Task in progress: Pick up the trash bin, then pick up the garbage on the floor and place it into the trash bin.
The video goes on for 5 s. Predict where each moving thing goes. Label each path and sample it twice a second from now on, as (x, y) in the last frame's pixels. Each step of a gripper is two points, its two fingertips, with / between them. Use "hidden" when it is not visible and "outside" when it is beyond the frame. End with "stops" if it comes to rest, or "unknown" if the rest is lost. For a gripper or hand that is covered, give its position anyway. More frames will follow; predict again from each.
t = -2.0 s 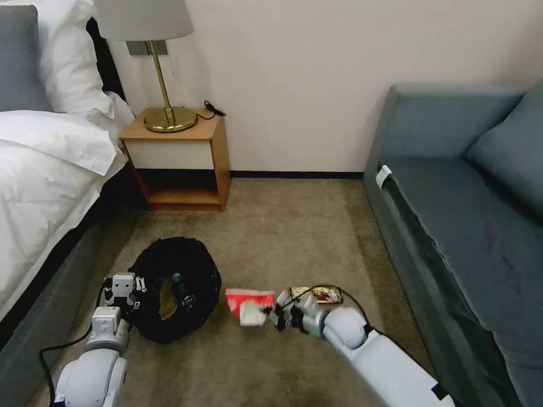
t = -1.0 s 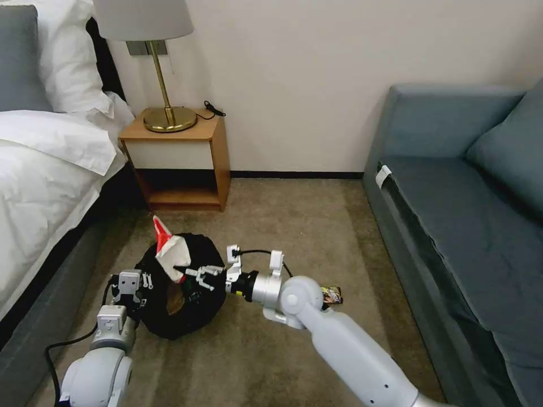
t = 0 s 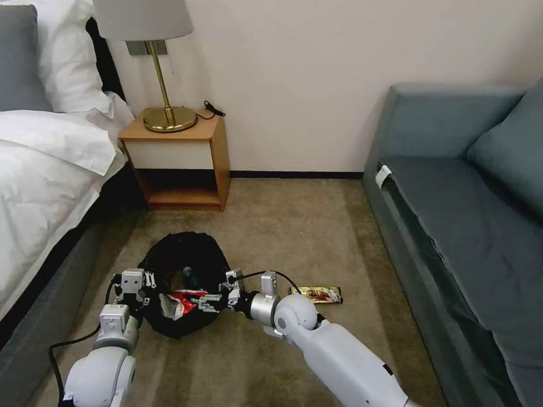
yellow snack wrapper: (316, 295) (316, 295) (316, 295) (316, 295) (316, 295) (316, 295) (316, 295) (316, 295) (318, 294) (319, 293) (305, 266)
robot's right gripper: (203, 286)/(186, 296) (213, 276)/(190, 291) (246, 266)/(225, 287) (311, 267)/(300, 293) (329, 281)/(318, 307) (330, 277)/(319, 301) (329, 280)/(318, 304) (331, 278)/(319, 301) (332, 285)/(325, 299) (329, 293)/(329, 295) (320, 274)/(320, 275)

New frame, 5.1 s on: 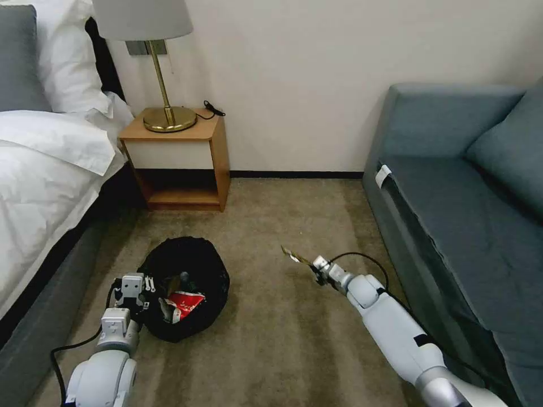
trash bin with black liner: (183, 289) (185, 289) (186, 288) (188, 286) (191, 285) (199, 287) (216, 283) (218, 276) (217, 275) (208, 270) (198, 255)
red and white wrapper: (182, 306) (184, 306) (185, 305) (184, 302) (186, 298) (196, 299) (212, 301) (216, 295) (216, 293) (208, 287) (203, 274)
yellow snack wrapper: (301, 259) (252, 252) (209, 250) (197, 267) (200, 277) (217, 269) (230, 264) (238, 265) (226, 271) (210, 271) (204, 259)
robot's left gripper: (147, 264)/(147, 264) (151, 264)/(151, 264) (151, 263)/(152, 263) (156, 261)/(156, 261) (156, 260)/(156, 260) (164, 262)/(165, 262) (179, 261)/(179, 261) (181, 259)/(181, 259) (181, 257)/(181, 257) (171, 252)/(172, 252) (159, 244)/(159, 244)
robot's right gripper: (312, 265)/(312, 265) (253, 242)/(253, 242) (207, 266)/(206, 266) (198, 285)/(198, 285) (197, 296)/(190, 300) (210, 280)/(188, 296) (224, 269)/(198, 289) (232, 266)/(207, 287) (241, 268)/(221, 294) (237, 237)/(214, 261) (294, 207)/(269, 214)

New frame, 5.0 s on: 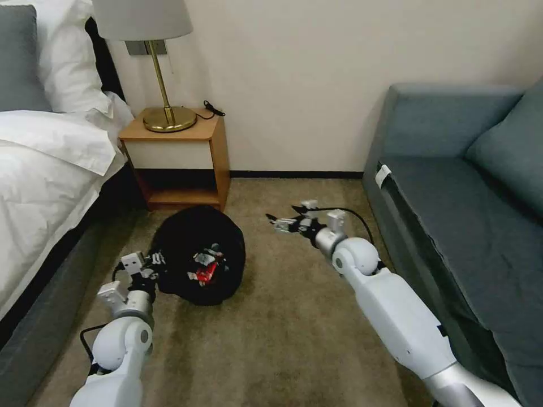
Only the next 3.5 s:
trash bin with black liner: (198, 255) (176, 255) (176, 264) stops
yellow snack wrapper: (204, 259) (184, 265) hidden hidden hidden hidden hidden hidden
robot's left gripper: (159, 244)/(159, 244) (136, 257)/(136, 256) (137, 265)/(139, 262) (127, 266)/(144, 251) (124, 246)/(162, 240) (149, 240)/(189, 240) (169, 241)/(208, 243) (169, 242)/(208, 244)
robot's right gripper: (294, 207)/(269, 214) (310, 209)/(287, 208) (312, 212)/(289, 209) (318, 215)/(295, 213) (327, 223)/(302, 218) (335, 229)/(307, 223) (353, 235)/(320, 232) (352, 235)/(319, 232)

